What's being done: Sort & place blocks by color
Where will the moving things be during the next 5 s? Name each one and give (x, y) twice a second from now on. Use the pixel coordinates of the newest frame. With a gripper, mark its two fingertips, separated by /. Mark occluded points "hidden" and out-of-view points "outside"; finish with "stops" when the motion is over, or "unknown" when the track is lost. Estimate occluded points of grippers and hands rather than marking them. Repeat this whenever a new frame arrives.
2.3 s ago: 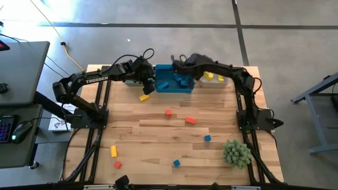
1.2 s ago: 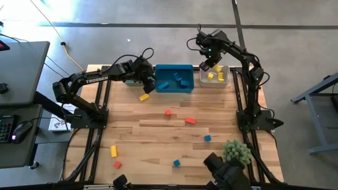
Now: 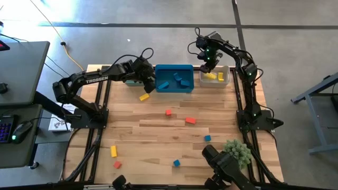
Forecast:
robot's left gripper: (151, 76)/(153, 81) (145, 80)/(149, 84) (142, 85)/(145, 89) (133, 106)/(137, 109) (123, 123)/(128, 127) (116, 138)/(121, 141) (111, 150)/(117, 154) (113, 160)/(119, 163) (115, 163)/(121, 166) (114, 165)/(119, 168) (115, 166)/(118, 169)
robot's right gripper: (209, 73)/(212, 70) (209, 74)/(213, 71) (207, 71)/(211, 68) (204, 68)/(207, 65) (199, 72)/(203, 69) (192, 82)/(196, 78) (188, 91)/(191, 86) stops

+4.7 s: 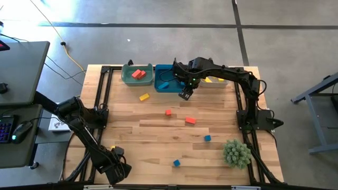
long red block: (136, 73) (136, 73) (136, 73) (136, 73) (136, 73) (136, 73) hidden hidden (131, 80) stops
robot's left gripper: (114, 166)/(119, 169) (115, 166)/(118, 168) (123, 162)/(126, 164) (135, 138)/(137, 141) (140, 105)/(143, 108) (134, 79)/(137, 81) (130, 69)/(133, 70) (129, 70)/(132, 72) (129, 71)/(133, 72) (132, 75)/(137, 78) (134, 75)/(138, 79)
robot's right gripper: (187, 92)/(191, 87) (187, 92)/(191, 87) (187, 92)/(191, 87) (186, 92)/(189, 87) (183, 91)/(186, 86) (176, 87)/(178, 82) (177, 82)/(179, 76) (178, 79)/(180, 74) (178, 79)/(180, 74) (175, 88)/(177, 83) (176, 102)/(179, 96)

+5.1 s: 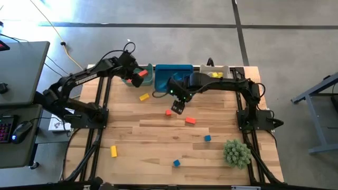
robot's left gripper: (134, 75)/(139, 79) (136, 83)/(140, 88) (137, 97)/(140, 103) (138, 107)/(140, 113) (138, 110)/(140, 117) (138, 110)/(140, 117) (138, 110)/(140, 117) (138, 110)/(140, 117) (138, 103)/(141, 109) (138, 99)/(141, 104) (137, 96)/(141, 100)
robot's right gripper: (178, 105)/(182, 98) (179, 129)/(181, 119) (175, 148)/(174, 137) (175, 161)/(173, 151) (177, 167)/(174, 157) (178, 168)/(176, 158) (178, 166)/(177, 161) (174, 151)/(174, 147) (171, 118)/(171, 115) (174, 85)/(174, 82) (175, 73)/(176, 70)

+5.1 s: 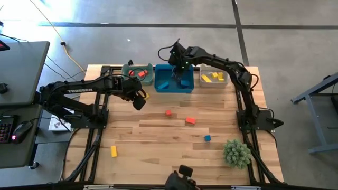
robot's left gripper: (137, 96)/(141, 100) (137, 98)/(141, 102) (134, 104)/(139, 107) (126, 115)/(132, 117) (119, 124)/(126, 126) (112, 134)/(120, 135) (106, 144)/(114, 144) (108, 149)/(116, 150) (108, 152)/(116, 153) (110, 151)/(117, 152) (112, 151)/(117, 152)
robot's right gripper: (174, 73)/(175, 71) (173, 82)/(174, 78) (175, 83)/(177, 78) (177, 85)/(180, 80) (177, 81)/(180, 76) (177, 80)/(180, 74) (176, 80)/(179, 75) (177, 82)/(179, 77) stops

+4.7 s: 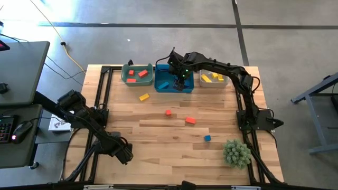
yellow cylinder: hidden hidden hidden hidden hidden (149, 89) (150, 78) (150, 71) (150, 66) stops
robot's left gripper: (110, 151)/(118, 152) (113, 150)/(117, 151) (124, 144)/(127, 145) (133, 132)/(136, 133) (141, 112)/(143, 113) (150, 90)/(151, 91) (152, 73)/(154, 74) (152, 67)/(153, 69) (152, 64)/(153, 66) stops
robot's right gripper: (177, 84)/(179, 79) (177, 85)/(179, 79) (175, 90)/(177, 84) (175, 98)/(176, 92) (172, 97)/(172, 91) (169, 89)/(168, 83) (161, 81)/(161, 75) (153, 72)/(154, 68) (151, 71)/(152, 67) stops

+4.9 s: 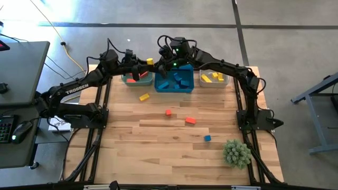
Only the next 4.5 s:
yellow cylinder: (150, 64) (159, 63) (168, 62) (187, 62) (196, 60) hidden (212, 73) stops
robot's left gripper: (153, 63)/(154, 66) (153, 65)/(154, 69) (150, 66)/(152, 70) (149, 66)/(152, 70) (149, 65)/(152, 69) (147, 66)/(151, 70) (148, 68)/(151, 71) (152, 76)/(155, 80) (154, 82)/(157, 87) (154, 79)/(157, 86)
robot's right gripper: (150, 69)/(151, 67) (153, 70)/(154, 68) (169, 67)/(171, 65) (190, 66)/(192, 63) (202, 67)/(205, 65) (209, 74)/(211, 72) (208, 76)/(213, 73) (206, 74)/(212, 71) (198, 69)/(204, 65) (191, 62)/(197, 58)

